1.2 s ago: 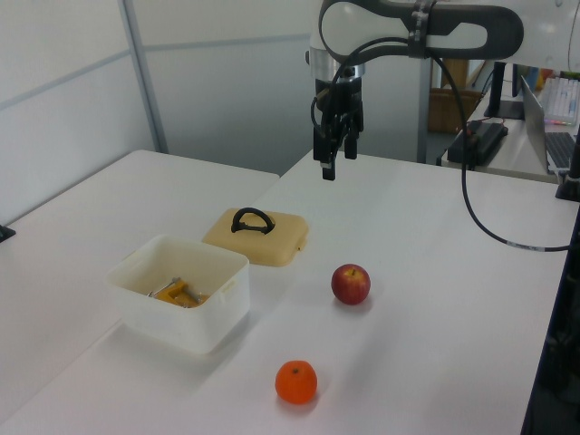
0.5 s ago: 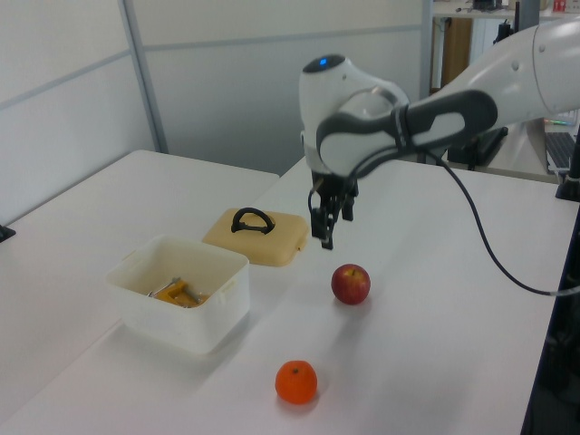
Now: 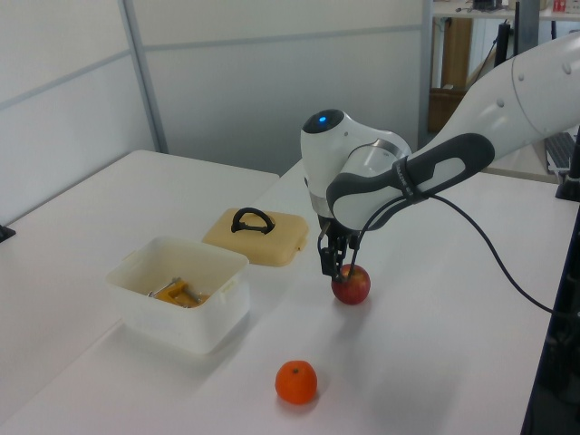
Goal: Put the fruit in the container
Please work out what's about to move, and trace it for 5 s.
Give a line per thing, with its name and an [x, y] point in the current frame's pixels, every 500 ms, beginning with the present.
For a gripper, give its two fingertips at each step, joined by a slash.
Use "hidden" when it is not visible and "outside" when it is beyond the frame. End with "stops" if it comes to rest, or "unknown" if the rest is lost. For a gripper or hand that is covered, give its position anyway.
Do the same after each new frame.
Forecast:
red apple: [351, 284] [351, 284] [342, 269] [312, 228] [270, 231] [229, 247] [217, 289] stops
orange: [296, 382] [296, 382] [296, 382] [296, 382] [296, 382] [296, 382] [296, 382] [296, 382] [296, 382] [295, 382] [279, 354]
gripper: [354, 250]/[338, 280] [358, 261]/[345, 292] [360, 270]/[347, 300] [325, 220]/[302, 241] [276, 219]/[243, 231] [248, 244]/[212, 255] [240, 249]/[200, 262] [273, 288]/[240, 316] [294, 337]/[265, 372] [308, 361]/[283, 401] [302, 360]/[281, 391]

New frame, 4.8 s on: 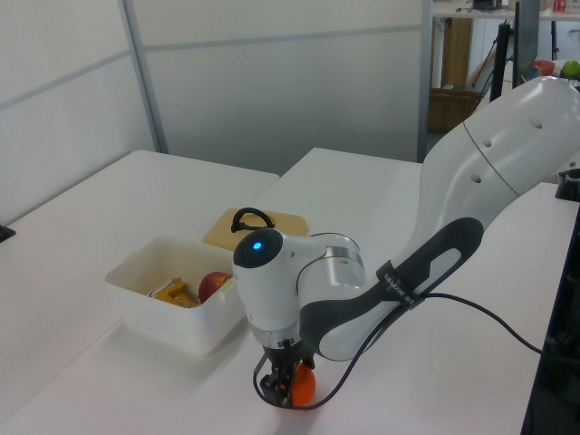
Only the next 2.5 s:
orange: [295, 383] [263, 324] [224, 259] [194, 281] hidden hidden
gripper: [308, 368]/[288, 403] [279, 317]/[254, 343] [239, 244]/[207, 258] [217, 243]/[180, 256] [223, 232]/[183, 247] [301, 211]/[272, 234]

